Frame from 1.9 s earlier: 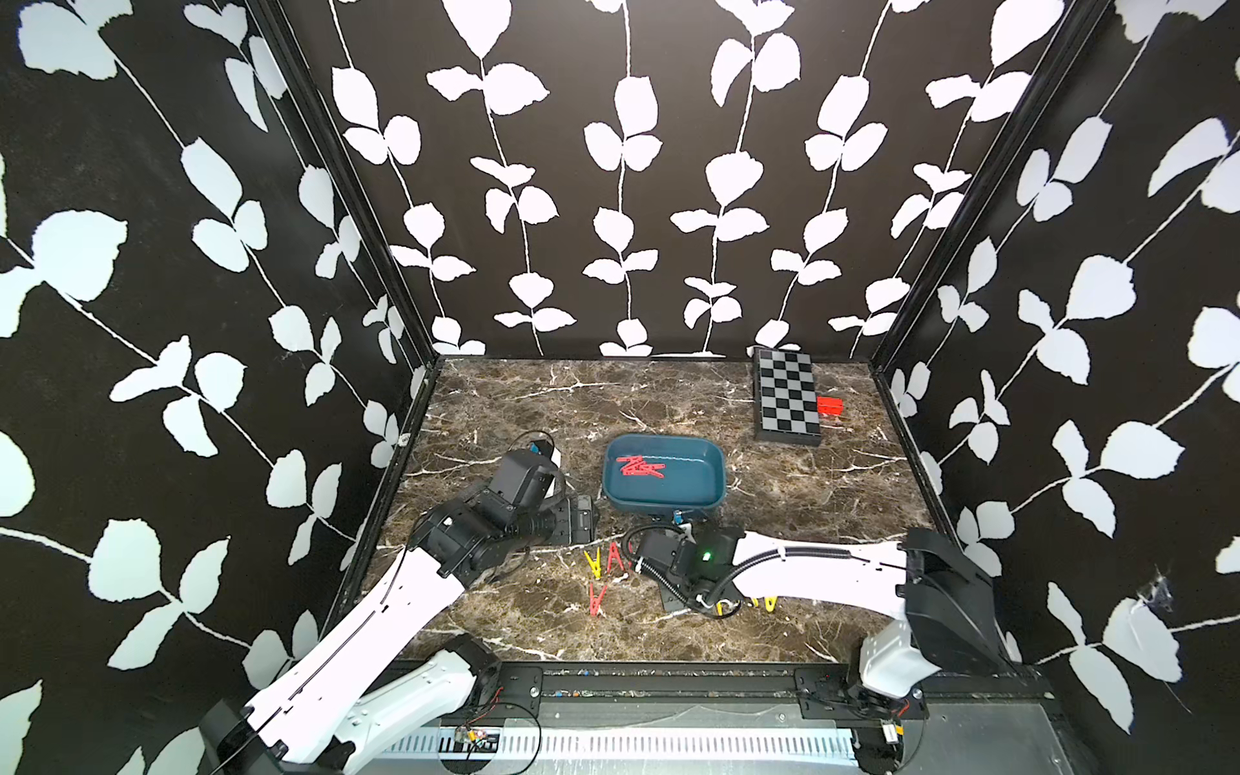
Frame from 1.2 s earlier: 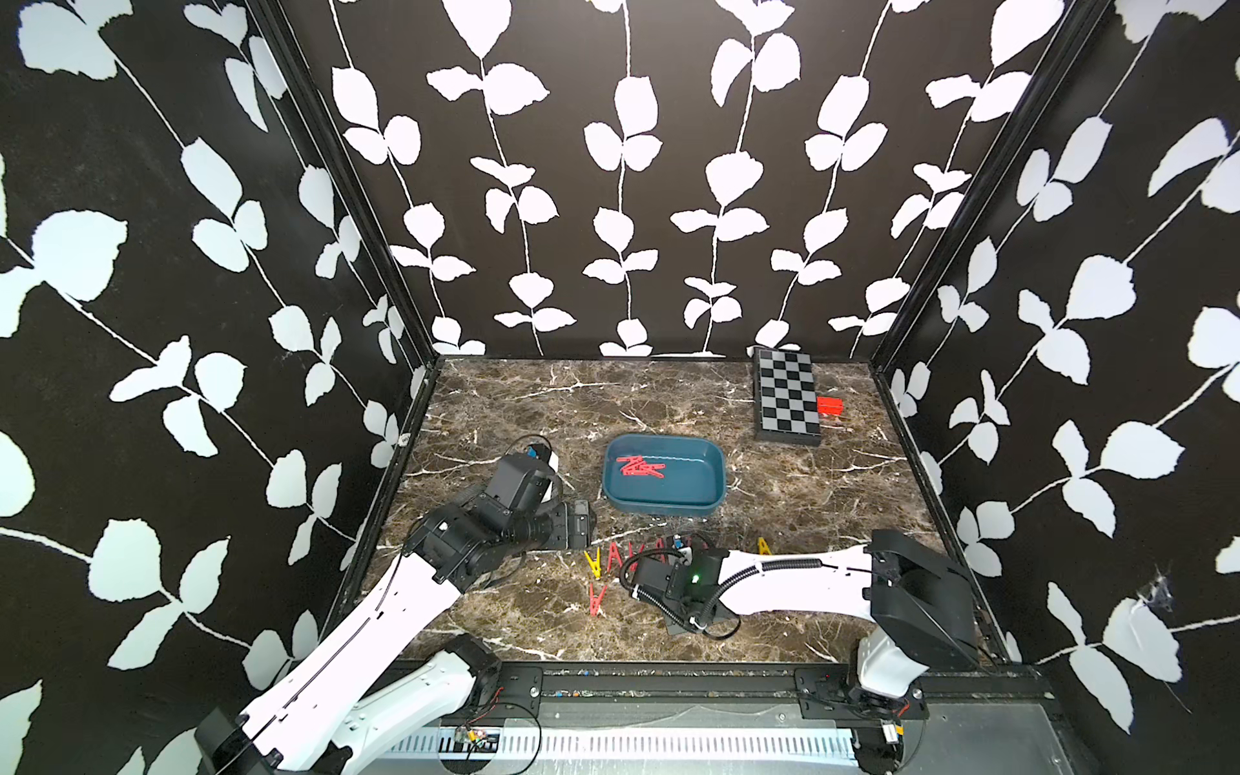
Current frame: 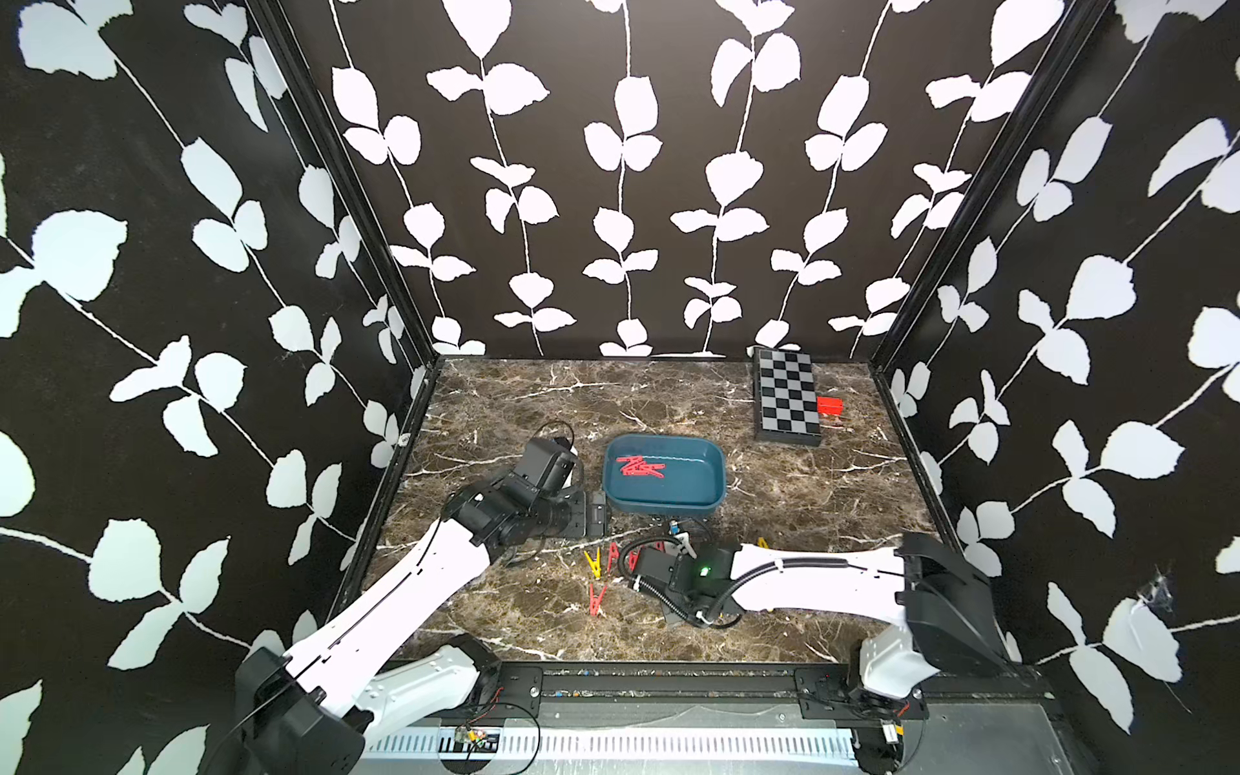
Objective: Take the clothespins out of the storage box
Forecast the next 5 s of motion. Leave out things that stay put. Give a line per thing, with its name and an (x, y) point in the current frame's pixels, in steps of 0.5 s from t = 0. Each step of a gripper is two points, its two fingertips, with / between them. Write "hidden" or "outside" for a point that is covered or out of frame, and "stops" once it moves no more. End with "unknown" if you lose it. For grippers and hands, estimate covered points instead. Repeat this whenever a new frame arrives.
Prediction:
left gripper: (606, 498)/(604, 533) (628, 475)/(624, 504) (645, 453)/(643, 477) (655, 457)/(653, 473) (653, 459)/(651, 477) (649, 463)/(647, 477) (645, 473)/(645, 486) (644, 470)/(644, 485) stops
right gripper: (674, 610)/(690, 603) (692, 554)/(692, 527) (713, 517)/(713, 488) (728, 503)/(728, 474) (730, 498)/(730, 467) (730, 498)/(730, 467) (727, 500)/(727, 471) stops

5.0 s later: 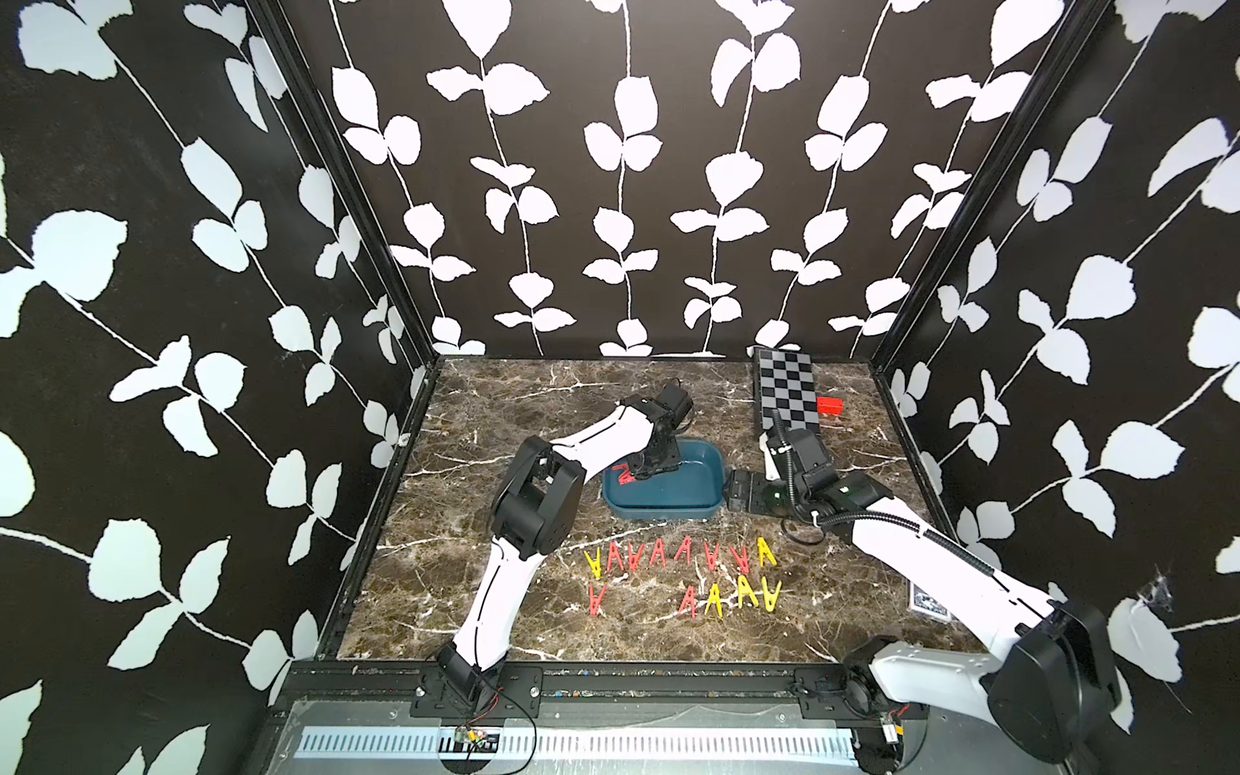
left gripper: (637, 463)/(641, 477) (632, 466)/(638, 482) (629, 468)/(636, 481) (628, 470)/(635, 481) (628, 472)/(635, 482) (630, 475)/(634, 483) (632, 477)/(635, 484) (637, 484)/(641, 492) (639, 556)/(643, 564) (649, 585)/(655, 592) (655, 602)/(662, 608)
right gripper: (727, 502)/(727, 477) (727, 502)/(727, 477) (727, 502)/(727, 477) (727, 502)/(727, 477) (727, 502)/(727, 477) (727, 502)/(727, 477) (725, 502)/(725, 477) (723, 498)/(725, 473) (719, 521)/(725, 498) (726, 540)/(730, 517) (730, 551)/(731, 528)

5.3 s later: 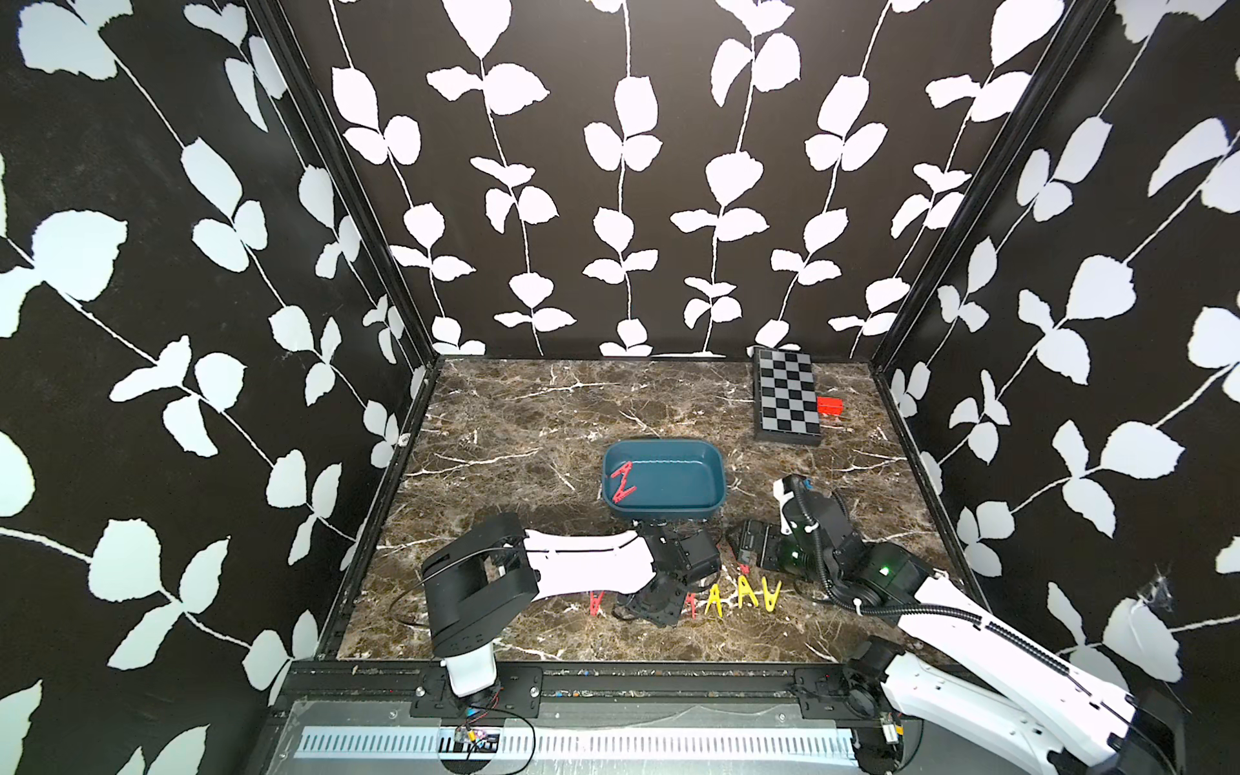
left gripper: (655, 604)/(663, 610) (637, 567)/(645, 581) (616, 519)/(619, 540) (595, 471)/(593, 500) (582, 460)/(583, 489) (571, 454)/(575, 482) (568, 455)/(574, 484) (564, 467)/(571, 495) (564, 481)/(569, 508) (563, 486)/(568, 515) (562, 492)/(567, 522)
right gripper: (728, 552)/(730, 529) (706, 534)/(708, 510) (676, 509)/(676, 485) (645, 484)/(645, 459) (629, 480)/(630, 461) (624, 479)/(625, 465) (627, 479)/(627, 470) (629, 480)/(629, 472) (634, 494)/(635, 487) (630, 540)/(634, 534) (626, 586)/(633, 581)

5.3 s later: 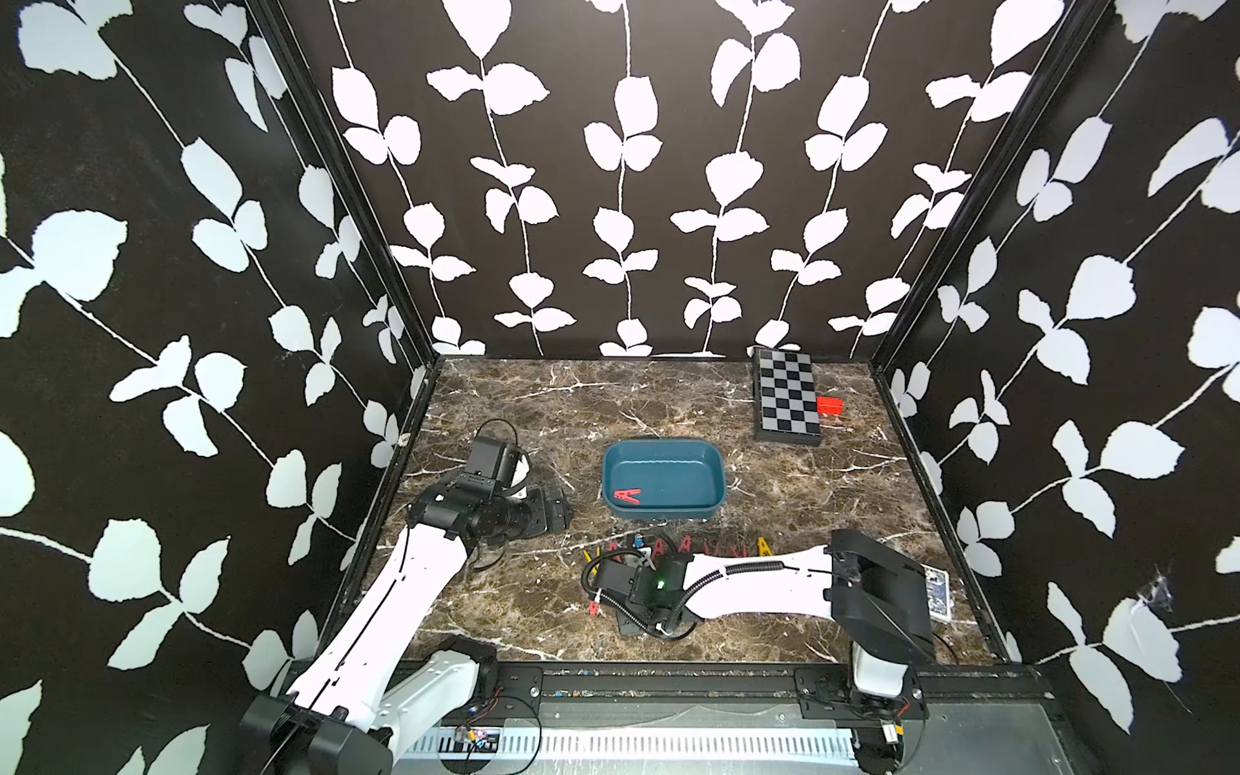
red clothespin: (626, 496) (626, 496) (626, 496) (626, 496) (626, 496) (626, 496) (630, 494) (639, 487) (636, 475) (628, 467) (628, 469)
left gripper: (562, 496)/(566, 527) (562, 496)/(566, 529) (563, 495)/(567, 527) (574, 487)/(578, 513) (597, 468)/(598, 491) (612, 459)/(610, 479) (617, 460)/(612, 475) (622, 465)/(616, 474) (619, 467)/(613, 474) stops
right gripper: (624, 616)/(632, 612) (625, 618)/(634, 614) (625, 613)/(637, 606) (634, 584)/(642, 569) (663, 539)/(667, 516) (683, 511)/(685, 483) (690, 510)/(693, 482) (699, 509)/(704, 482) stops

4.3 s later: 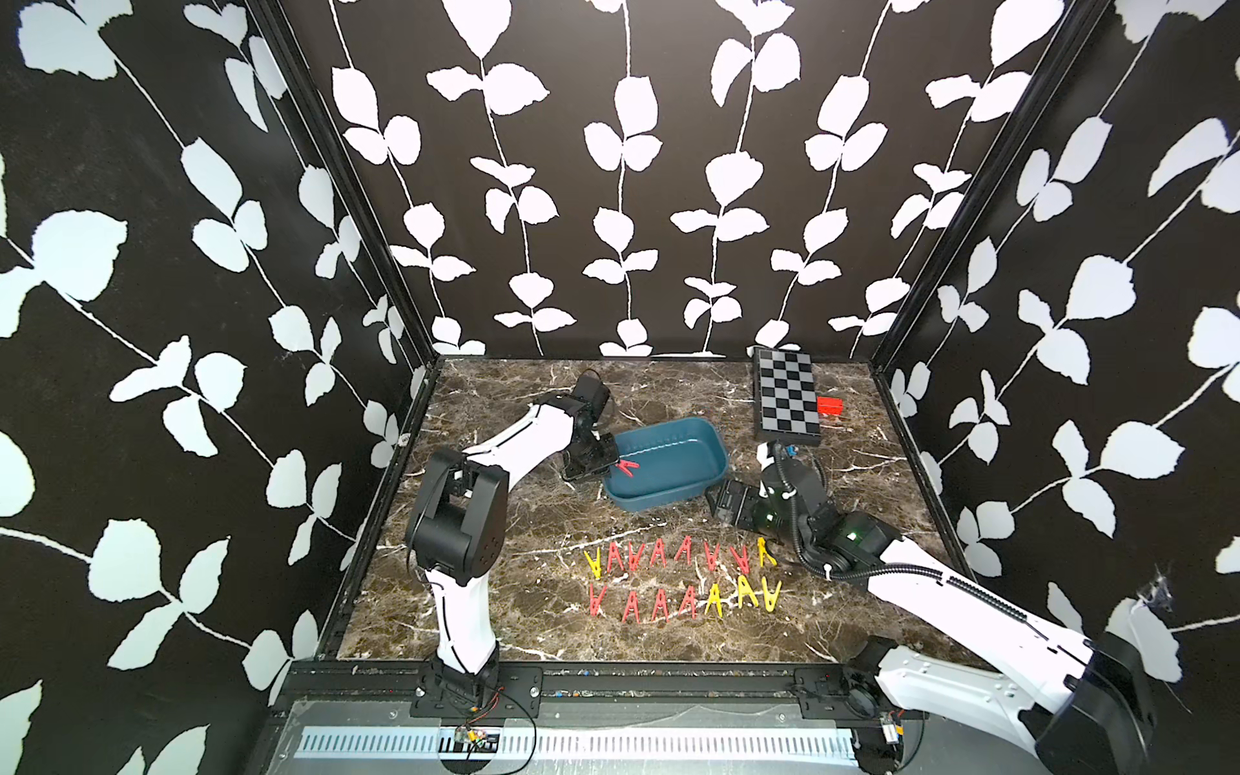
left gripper: (612, 457)/(606, 465) (611, 461)/(605, 471) (616, 461)/(599, 470) (632, 455)/(602, 464) (637, 459)/(610, 467) (634, 467)/(618, 473) (630, 469)/(622, 473) (620, 473)/(612, 477) (612, 489)/(604, 493) (610, 552)/(602, 554) (610, 603)/(603, 603)
right gripper: (709, 512)/(717, 484) (702, 509)/(710, 482) (695, 508)/(701, 480) (689, 508)/(695, 480) (694, 508)/(697, 480) (696, 510)/(697, 482) (696, 510)/(697, 482) (691, 513)/(693, 486) (690, 518)/(691, 491) (698, 530)/(696, 502) (705, 541)/(699, 512)

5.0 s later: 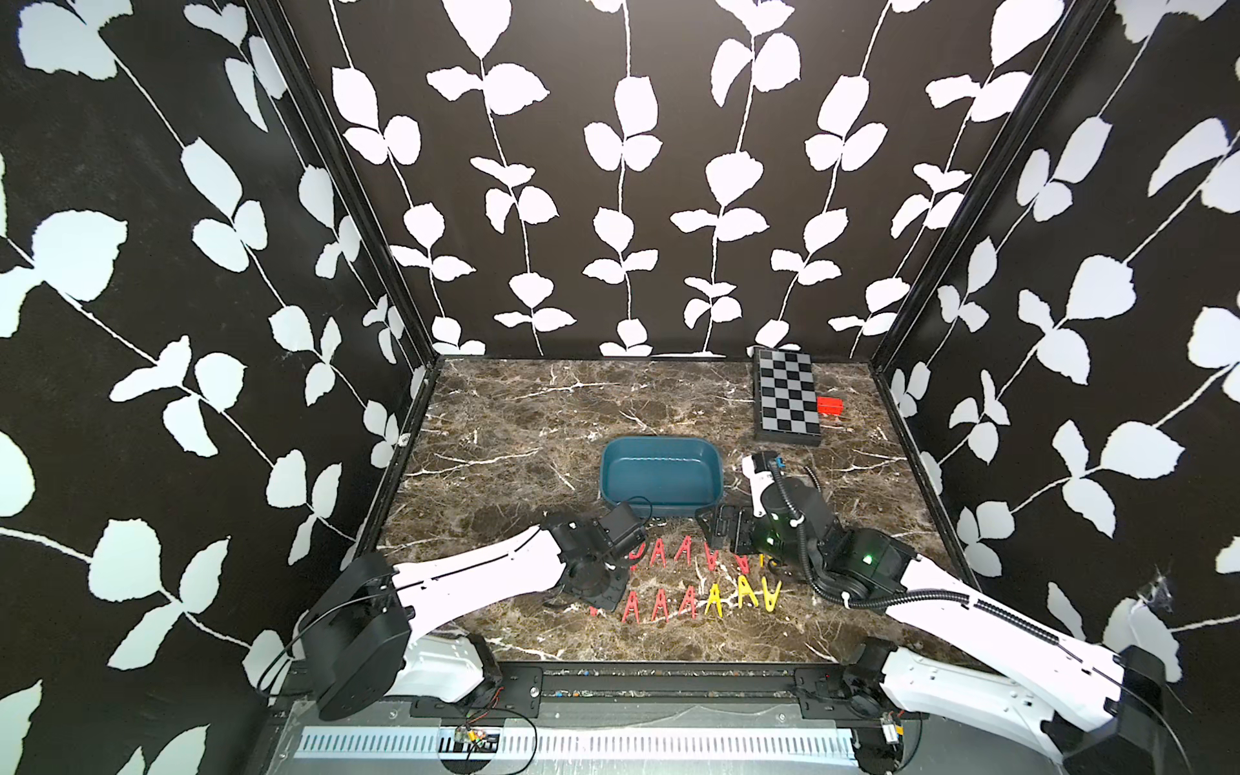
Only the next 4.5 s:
left gripper: (610, 603)/(603, 603) (616, 606)/(608, 604) (616, 606)/(608, 604) (620, 606)/(604, 603) (618, 541)/(607, 560) (580, 491)/(571, 522) (532, 474)/(505, 482) (522, 475)/(466, 475) (528, 472)/(464, 471) (535, 467)/(471, 465)
right gripper: (705, 541)/(699, 512) (709, 541)/(701, 512) (709, 542)/(703, 513) (709, 542)/(703, 513) (743, 541)/(740, 507) (778, 529)/(778, 496) (806, 490)/(831, 479) (810, 474)/(865, 473) (805, 474)/(868, 475) (800, 475)/(864, 477)

